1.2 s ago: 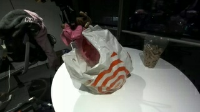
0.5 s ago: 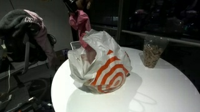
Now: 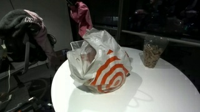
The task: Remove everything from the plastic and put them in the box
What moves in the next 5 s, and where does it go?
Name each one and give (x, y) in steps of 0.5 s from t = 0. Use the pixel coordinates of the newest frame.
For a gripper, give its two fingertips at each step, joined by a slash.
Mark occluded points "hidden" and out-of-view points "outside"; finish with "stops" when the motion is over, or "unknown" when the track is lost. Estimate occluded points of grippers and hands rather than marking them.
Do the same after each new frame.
pink cloth: (81, 20) (88, 30) (92, 35) (92, 44) hidden hidden hidden hidden hidden hidden hidden
brown plush toy: hidden (90, 9) (95, 17) (97, 30) hidden hidden hidden hidden hidden hidden hidden
white plastic bag with red bullseye: (99, 63) (100, 66) stops
gripper: (78, 7)/(78, 7) (86, 19)/(86, 19) (91, 25)/(91, 25) (92, 37)/(92, 36) (88, 45)/(85, 43) (87, 44)/(82, 42) (85, 42)/(80, 39) (83, 51)/(80, 44) (86, 64)/(83, 55) (83, 67)/(81, 58) (81, 68)/(79, 59)

